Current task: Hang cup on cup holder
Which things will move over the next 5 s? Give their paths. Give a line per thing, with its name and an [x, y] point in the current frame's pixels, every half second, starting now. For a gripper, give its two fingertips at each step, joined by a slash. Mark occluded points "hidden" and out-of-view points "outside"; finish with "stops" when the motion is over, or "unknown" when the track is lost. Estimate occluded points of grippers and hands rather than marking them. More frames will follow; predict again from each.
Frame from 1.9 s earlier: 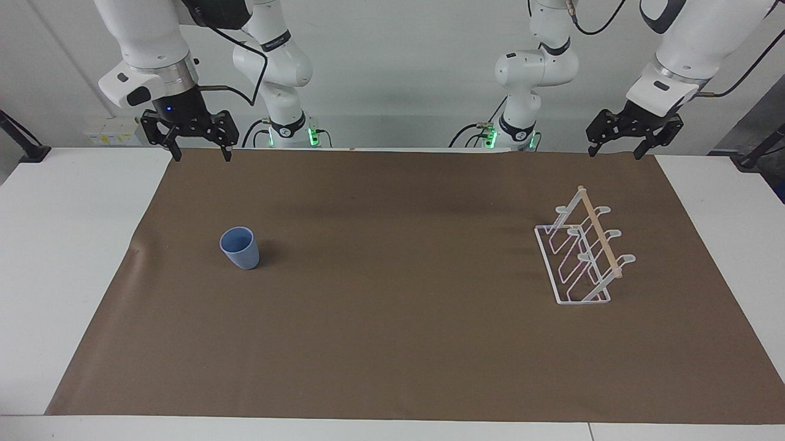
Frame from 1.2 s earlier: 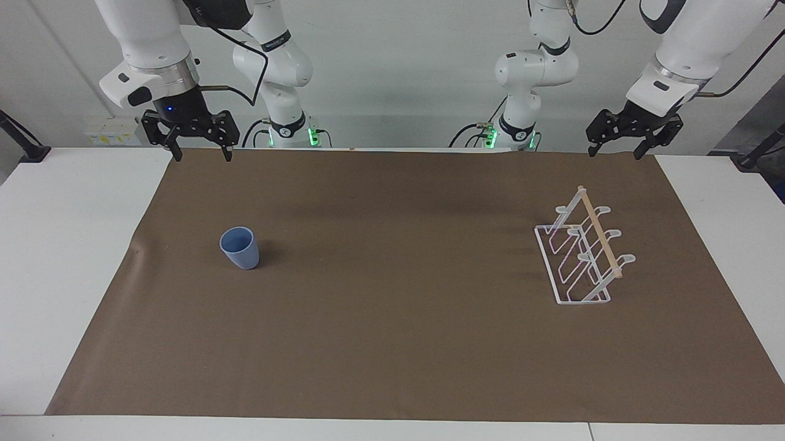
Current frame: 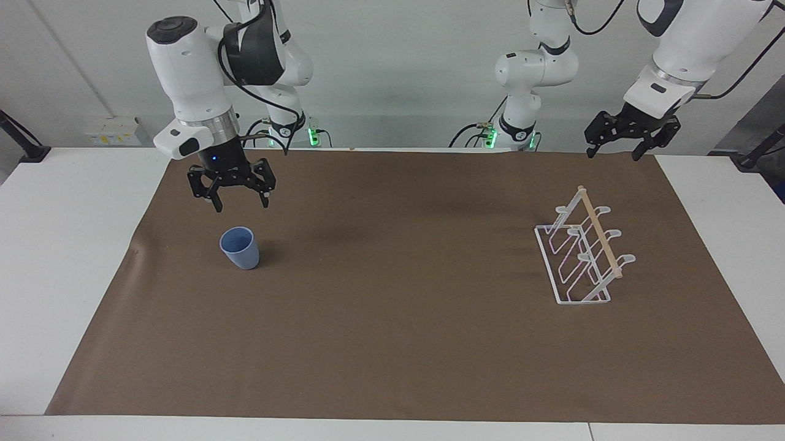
robot's right gripper: [222, 210]/[264, 206] [241, 247]/[279, 242] [257, 262]/[293, 255] [251, 256]/[288, 250] [244, 248]/[280, 242] [230, 247]/[266, 241] [238, 247]/[273, 240] [242, 247]/[275, 241] [250, 248]/[268, 245] [258, 247]/[260, 247] [262, 247]/[264, 247]

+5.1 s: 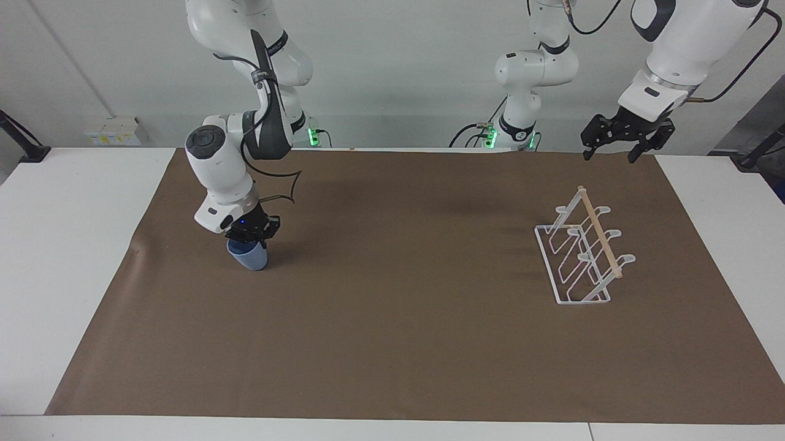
blue cup: [248, 250] [279, 251] [323, 244] [389, 219] [449, 188] [482, 158] [495, 145] [493, 148] [492, 148] [491, 149] [497, 153]
robot's left gripper: [588, 156]/[630, 158] [588, 157]/[629, 158] [570, 162]/[598, 152] [564, 174]/[565, 155] [559, 180]/[547, 157] [551, 182]/[536, 158] [544, 176]/[528, 153] [523, 169]/[514, 147] [514, 168]/[507, 147] [505, 166]/[500, 150] [512, 170]/[509, 155]
robot's right gripper: [263, 247]/[265, 247] [298, 246]/[300, 245] [340, 236]/[342, 235] [396, 212]/[397, 211] [456, 177]/[458, 175] [490, 135]/[492, 133] [499, 130]/[500, 129] [497, 133]/[498, 131] [496, 134]/[497, 133] [495, 136]/[496, 134] [491, 140]/[500, 129]

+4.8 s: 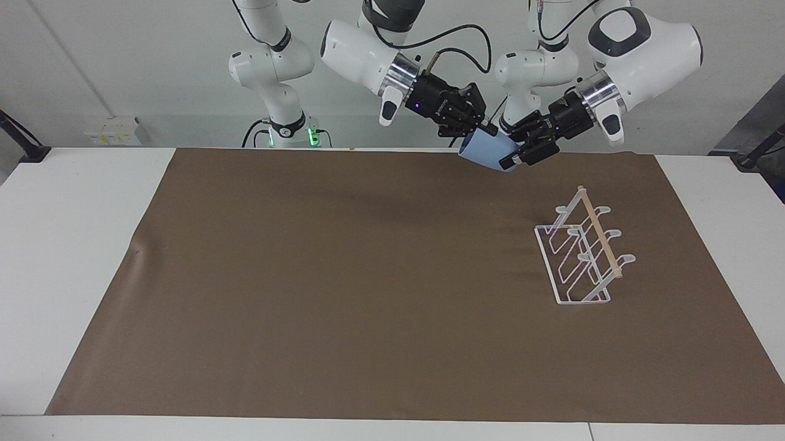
blue cup: [489, 149] [505, 158] [551, 186] [588, 209] [593, 233] [594, 246] [591, 247] [581, 258] [572, 268] stops
robot's left gripper: [506, 167]/[502, 151] [519, 174]/[516, 159] [569, 195]/[567, 180] [602, 215]/[609, 198] [611, 244]/[625, 225] [602, 254]/[617, 235] [597, 256]/[613, 238] [588, 258]/[610, 235] [580, 258]/[604, 237] [564, 235]/[598, 218] [562, 190]/[603, 186]
robot's right gripper: [495, 136]/[497, 133] [481, 145]/[501, 123] [467, 158]/[493, 132] [403, 192]/[433, 167] [301, 199]/[329, 180] [250, 183]/[277, 179] [230, 180]/[258, 180] [240, 170]/[279, 172] [239, 169]/[279, 171] [240, 169]/[279, 171] [238, 157]/[278, 159]

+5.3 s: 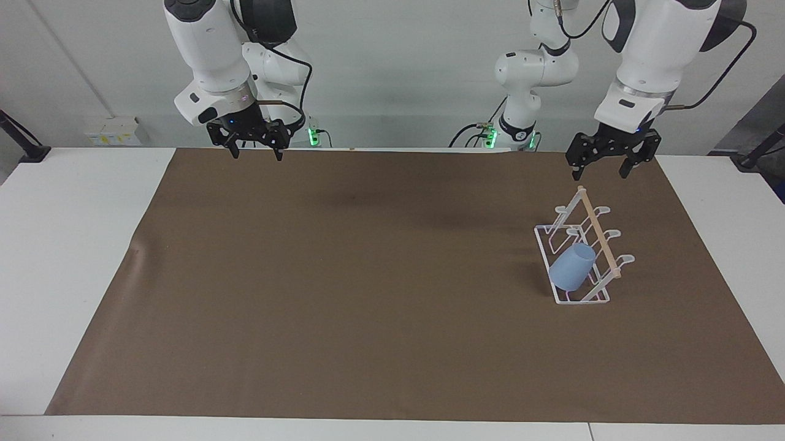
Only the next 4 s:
robot's left gripper: [579, 178]/[622, 174] [606, 162]/[650, 162] [597, 154]/[642, 155] [596, 151]/[640, 153] [592, 150]/[637, 152] stops

